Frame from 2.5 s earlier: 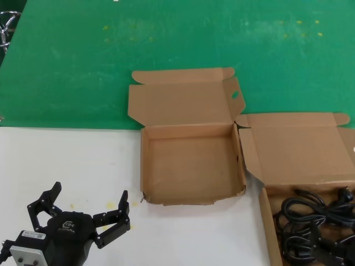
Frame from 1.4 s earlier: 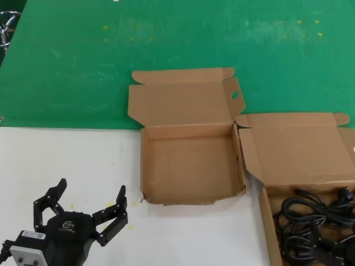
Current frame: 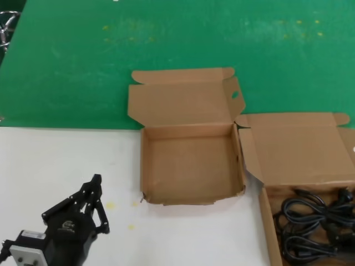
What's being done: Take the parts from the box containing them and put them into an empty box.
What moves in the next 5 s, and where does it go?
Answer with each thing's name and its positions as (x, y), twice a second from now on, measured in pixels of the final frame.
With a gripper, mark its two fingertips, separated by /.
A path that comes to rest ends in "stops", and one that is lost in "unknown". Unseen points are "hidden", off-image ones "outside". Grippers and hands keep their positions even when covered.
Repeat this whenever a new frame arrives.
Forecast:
bundled black power cord: (317, 212) (317, 212) (317, 212) (317, 212) (317, 211) (317, 210) (317, 209) (303, 182) (281, 138) (240, 123) (211, 130)
right gripper: (323, 224)/(327, 222) outside (341, 248)/(343, 186) (331, 246)/(334, 185) (325, 239)/(327, 188) (324, 228)/(326, 195) (324, 217)/(325, 201) (309, 186)/(310, 178) (284, 142)/(286, 134) (241, 125)/(242, 117) (211, 130)/(212, 123)

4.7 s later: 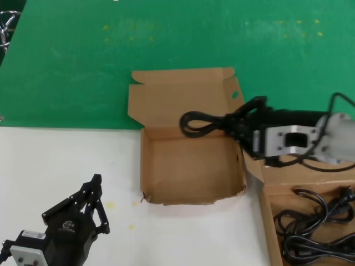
bundled black power cord: (219, 125) (207, 133) (195, 142) (185, 152) (181, 158) stops
left gripper: (95, 175)/(100, 175) (95, 175)/(100, 175) (95, 175)/(100, 175) (95, 175)/(100, 175) (95, 175)/(100, 175) (95, 175)/(100, 175) (95, 175)/(100, 175) (92, 175)/(103, 176) (83, 176)/(108, 178) (67, 180)/(116, 185) (55, 185)/(118, 192)
right gripper: (219, 126)/(220, 118) (206, 133)/(207, 125) (193, 141)/(194, 133) (187, 147)/(187, 131) (201, 132)/(213, 98) (245, 101)/(289, 65) (277, 105)/(337, 88) (283, 111)/(345, 96) (285, 121)/(347, 106) (289, 139)/(352, 126) (296, 162)/(354, 151)

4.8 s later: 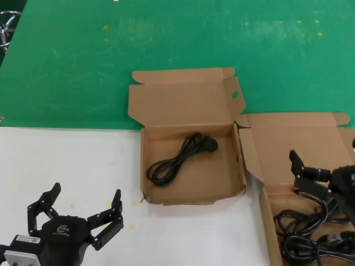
left gripper: (58, 183)/(119, 190) (52, 187)/(117, 194) (48, 190)/(116, 197) stops
right gripper: (292, 151)/(354, 140) (300, 178)/(354, 167) (308, 203)/(354, 192) (312, 216)/(354, 206) stops

